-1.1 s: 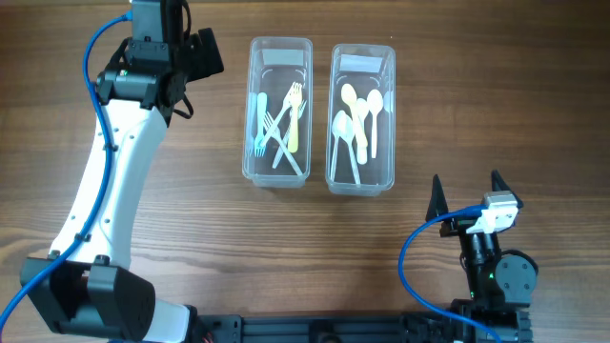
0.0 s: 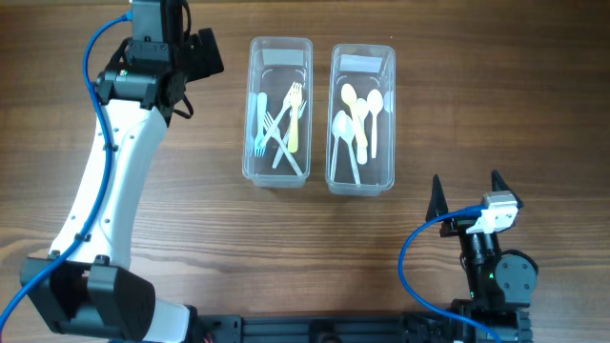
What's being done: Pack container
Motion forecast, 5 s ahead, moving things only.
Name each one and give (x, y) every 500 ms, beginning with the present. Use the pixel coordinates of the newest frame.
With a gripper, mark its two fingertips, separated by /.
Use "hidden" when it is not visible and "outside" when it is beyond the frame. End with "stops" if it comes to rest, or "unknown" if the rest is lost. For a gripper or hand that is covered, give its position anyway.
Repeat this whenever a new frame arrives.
robot's left gripper: (153, 60)/(205, 47) (139, 61)/(193, 48) (65, 66)/(135, 41) (46, 185)/(116, 162) (134, 168)/(179, 157) (151, 177)/(192, 167) (146, 185)/(185, 173) (153, 185)/(197, 178) (150, 182)/(202, 182) stops

